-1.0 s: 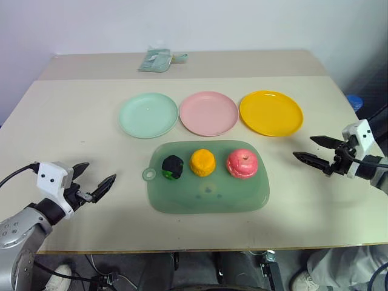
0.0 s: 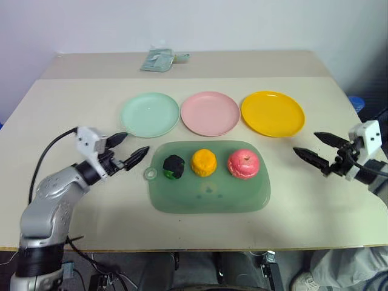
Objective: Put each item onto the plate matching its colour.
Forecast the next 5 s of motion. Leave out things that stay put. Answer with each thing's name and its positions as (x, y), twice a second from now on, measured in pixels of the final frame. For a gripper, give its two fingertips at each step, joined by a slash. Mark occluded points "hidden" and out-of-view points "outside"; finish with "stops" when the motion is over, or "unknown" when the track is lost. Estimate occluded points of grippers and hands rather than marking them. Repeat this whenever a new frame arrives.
dark mangosteen with green top: (173, 167) (173, 167) (152, 137) (145, 113) (145, 114) (145, 114) (145, 114) (141, 115) stops
yellow-orange fruit: (203, 162) (203, 162) (203, 162) (203, 162) (203, 162) (203, 163) (211, 158) (252, 128) (270, 117) (270, 118) hidden
pink-red apple: (242, 164) (242, 164) (242, 164) (242, 164) (242, 164) (246, 164) (255, 159) (255, 156) (257, 156) (245, 145) (214, 106)
left gripper: (128, 133)/(150, 146) (175, 152)/(183, 176) (152, 129)/(161, 142) (147, 107)/(155, 113) (137, 131)/(155, 150) (149, 153)/(163, 176) (153, 155)/(167, 179) (161, 167)/(174, 193) (163, 172)/(175, 199) (162, 168)/(174, 194) (148, 164)/(164, 187)
right gripper: (313, 133)/(293, 148) (295, 156)/(278, 174) (295, 152)/(277, 170) (276, 138)/(259, 158) (217, 135)/(202, 161) (209, 146)/(194, 167) (212, 145)/(200, 163) (249, 113)/(236, 127) (267, 105)/(247, 119) (246, 130)/(235, 146) (224, 93)/(210, 107)

